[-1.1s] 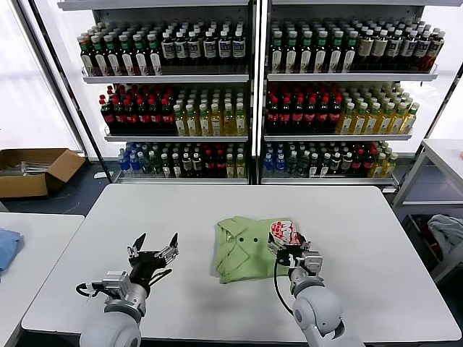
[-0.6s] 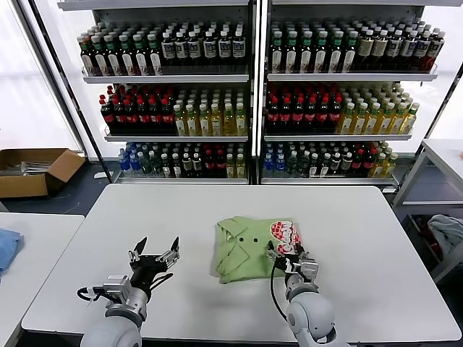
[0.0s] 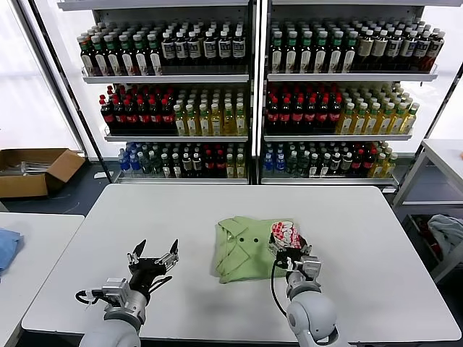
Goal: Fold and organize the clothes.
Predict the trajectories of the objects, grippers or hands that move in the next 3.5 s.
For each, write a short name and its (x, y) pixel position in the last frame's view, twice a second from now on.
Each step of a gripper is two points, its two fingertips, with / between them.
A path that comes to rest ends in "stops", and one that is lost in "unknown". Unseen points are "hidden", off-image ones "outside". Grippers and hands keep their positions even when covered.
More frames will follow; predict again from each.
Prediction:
robot's left gripper: (147, 241)/(177, 241) (144, 242)/(174, 241) (143, 241)/(173, 241) (143, 241)/(173, 241) (142, 236)/(173, 235) (136, 233)/(167, 230) (132, 232)/(163, 230) (138, 232)/(168, 231)
robot's right gripper: (299, 239)/(272, 236) (286, 219)/(259, 218) (272, 225)/(247, 228) (271, 229)/(246, 232) (293, 216)/(265, 218) (337, 238)/(306, 237) (349, 244)/(317, 243) (355, 248)/(323, 247)

